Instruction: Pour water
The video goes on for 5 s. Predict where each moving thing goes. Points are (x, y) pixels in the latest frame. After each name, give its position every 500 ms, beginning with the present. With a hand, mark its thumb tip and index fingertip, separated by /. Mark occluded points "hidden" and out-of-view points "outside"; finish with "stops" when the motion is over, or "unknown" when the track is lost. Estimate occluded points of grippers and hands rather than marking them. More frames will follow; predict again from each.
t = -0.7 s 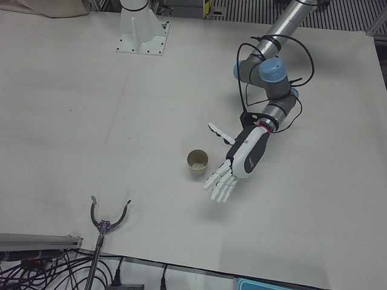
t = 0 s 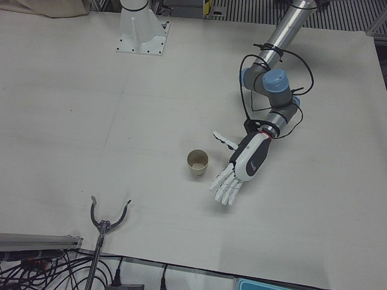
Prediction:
beige cup: (198, 163) (198, 163) (198, 163) (197, 163) (196, 163) (195, 163) (195, 163) (195, 164) (193, 160) (191, 154) (189, 149)
white five-fingered robot hand: (214, 133)/(210, 189) (210, 134)/(204, 188) (205, 134)/(197, 187) (201, 135)/(192, 187) (198, 137)/(188, 188) (194, 139)/(185, 190) (191, 143)/(185, 186) (189, 150)/(187, 177) (186, 148)/(186, 172) (182, 143)/(184, 167) (179, 139)/(183, 162)

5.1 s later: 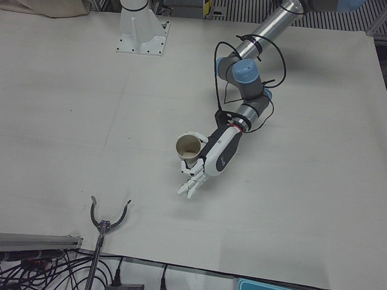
beige cup: (189, 149) (192, 144) (196, 140) (201, 136) (223, 132) (237, 130) (243, 128) (243, 129) (243, 129) (244, 132) (244, 133)
white five-fingered robot hand: (179, 138)/(183, 162) (182, 134)/(186, 157) (185, 129)/(190, 153) (190, 125)/(195, 148) (210, 121)/(218, 144) (223, 119)/(233, 140) (228, 118)/(238, 139) (229, 118)/(239, 139) (229, 119)/(239, 140) (230, 121)/(240, 143) (230, 123)/(240, 144)

